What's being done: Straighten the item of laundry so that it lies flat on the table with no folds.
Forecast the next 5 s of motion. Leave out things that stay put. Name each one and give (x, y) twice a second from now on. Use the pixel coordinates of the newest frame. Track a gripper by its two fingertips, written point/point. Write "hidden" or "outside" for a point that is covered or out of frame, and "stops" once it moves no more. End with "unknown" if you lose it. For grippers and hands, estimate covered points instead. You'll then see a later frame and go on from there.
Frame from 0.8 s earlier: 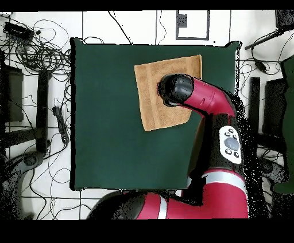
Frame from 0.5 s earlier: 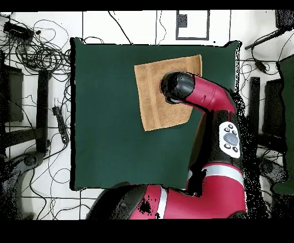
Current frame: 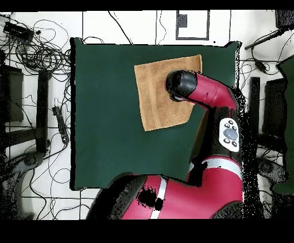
orange towel: (169, 91) (169, 91) (169, 89) (169, 86) (169, 84) stops
gripper: (174, 84)/(183, 84) (173, 80)/(182, 80) (172, 76)/(180, 76) (172, 72)/(180, 72) (171, 69)/(180, 68) (171, 68)/(180, 68) (166, 70)/(175, 70) (154, 68)/(164, 69) (152, 62)/(162, 63) stops

